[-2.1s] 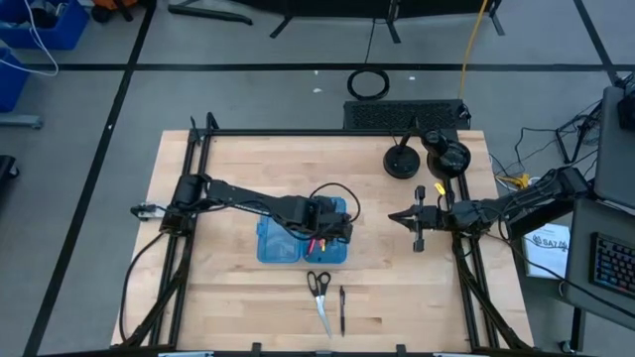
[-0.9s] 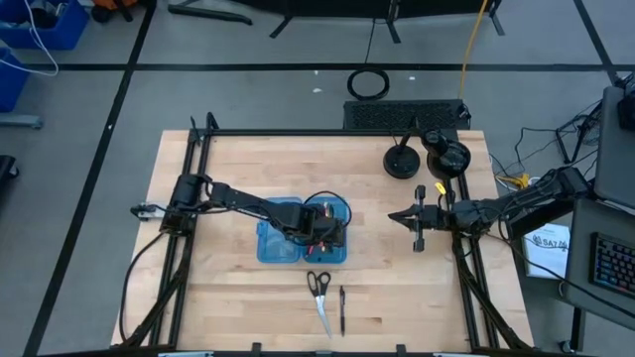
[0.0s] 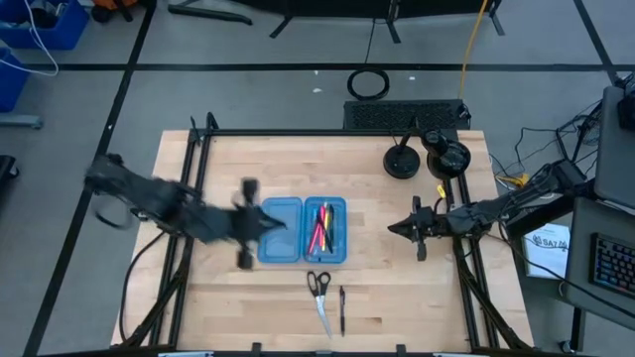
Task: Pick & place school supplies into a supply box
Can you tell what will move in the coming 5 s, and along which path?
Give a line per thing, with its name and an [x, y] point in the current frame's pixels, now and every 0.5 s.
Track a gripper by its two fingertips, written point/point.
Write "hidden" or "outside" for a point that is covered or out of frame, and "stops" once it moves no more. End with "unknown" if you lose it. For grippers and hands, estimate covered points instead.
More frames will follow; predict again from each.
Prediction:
robot's left gripper: [289, 224]/[288, 224] [256, 193]/[256, 194] [260, 212]/[260, 212] stops
robot's right gripper: [388, 227]/[388, 227] [392, 222]/[392, 222] [387, 214]/[387, 214] [345, 239]/[345, 239] [321, 297]/[321, 297] [328, 303]/[333, 300] [336, 312]/[351, 309] [336, 313]/[348, 310] [356, 314]/[363, 312] [367, 313]/[370, 311] [369, 312]/[371, 309]

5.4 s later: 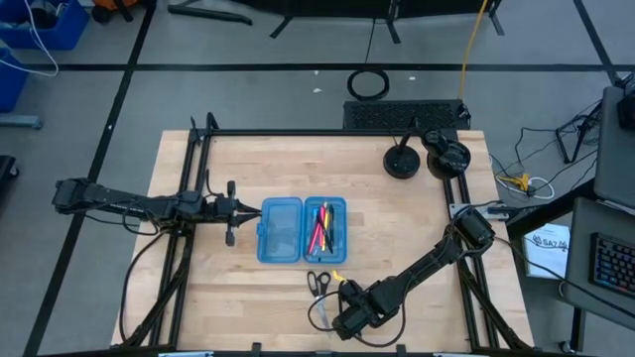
black ballpoint pen: [342, 310] [342, 310] [346, 312] [349, 313] [347, 309] [348, 304] [353, 299] [357, 294] [338, 238] [330, 224] [331, 225]
robot's right gripper: [364, 314]/[370, 310] [363, 312]/[370, 307] [367, 322]/[374, 318] [364, 326]/[372, 323] [383, 311]/[389, 305] [385, 306]/[387, 301] [381, 306]/[383, 304] [370, 304]/[371, 303] [338, 243]/[339, 243] [323, 223]/[324, 222] [330, 227]/[331, 227]

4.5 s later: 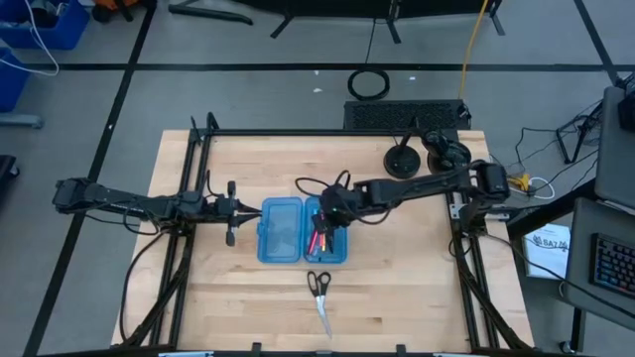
robot's left gripper: [262, 212]/[262, 214] [262, 211]/[262, 214] [262, 212]/[262, 215] [262, 212]/[262, 215] [262, 213]/[262, 215] [262, 211]/[261, 213] [260, 229]/[259, 231] [258, 202]/[258, 204] [266, 208]/[266, 208] [329, 272]/[329, 272] [342, 258]/[342, 258]
robot's right gripper: [323, 223]/[324, 222] [330, 227]/[331, 227] [330, 229]/[332, 229] [328, 229]/[333, 229] [326, 210]/[330, 206] [321, 219]/[321, 218] [348, 231]/[348, 231] [385, 216]/[385, 216] [388, 222]/[388, 222] [388, 222]/[388, 222] [390, 230]/[390, 230]

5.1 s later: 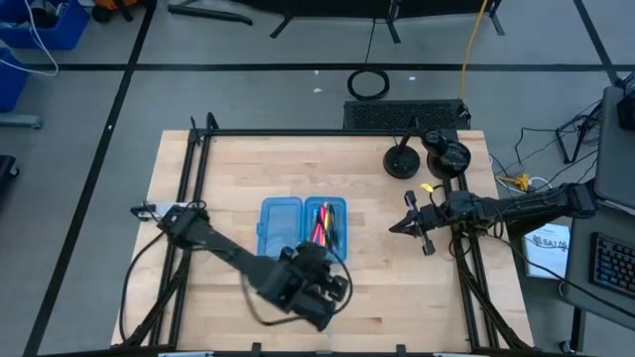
black-handled scissors: [320, 299] [320, 299] [320, 299] [320, 299] [311, 299] [296, 298] [301, 297] [298, 295] [288, 296] [298, 295] [310, 272]
robot's left gripper: [332, 260]/[332, 260] [321, 279]/[322, 280] [318, 289]/[325, 292] [315, 281]/[324, 283] [306, 280]/[315, 284] [285, 275]/[293, 280] [289, 278]/[297, 282] [287, 283]/[296, 287] [294, 284]/[296, 286] [303, 283]/[304, 283] [315, 265]/[315, 265]

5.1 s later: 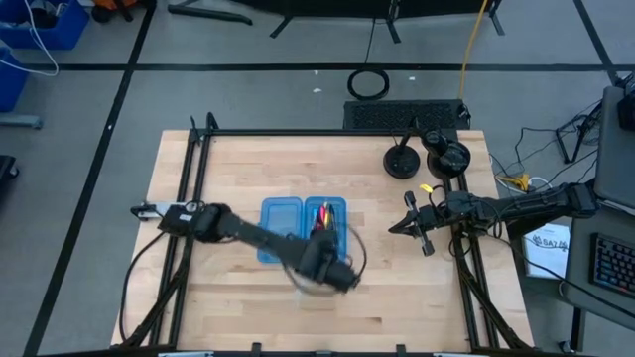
black-handled scissors: [312, 266] [317, 246] [322, 226] [321, 229] [320, 234] [321, 237] stops
robot's left gripper: [316, 254]/[317, 254] [331, 208]/[332, 208] [330, 206]/[330, 206] [326, 214]/[327, 214] [326, 216]/[327, 217] [324, 219]/[329, 221] [326, 211]/[330, 213] [321, 198]/[323, 202] [288, 191]/[288, 192] [256, 203]/[256, 203] [257, 214]/[257, 214]
robot's right gripper: [389, 231]/[389, 231] [389, 232]/[389, 232] [389, 232]/[389, 232] [389, 232]/[389, 232] [389, 231]/[389, 231] [389, 231]/[389, 231] [389, 231]/[389, 231] [389, 231]/[389, 231] [392, 232]/[392, 232] [393, 228]/[393, 228] [390, 218]/[390, 218]

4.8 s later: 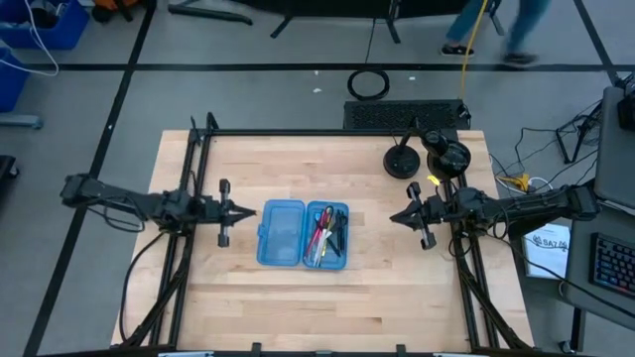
robot's right gripper: [390, 219]/[390, 219] [390, 210]/[390, 210] [398, 208]/[398, 208] [400, 216]/[400, 216] stops

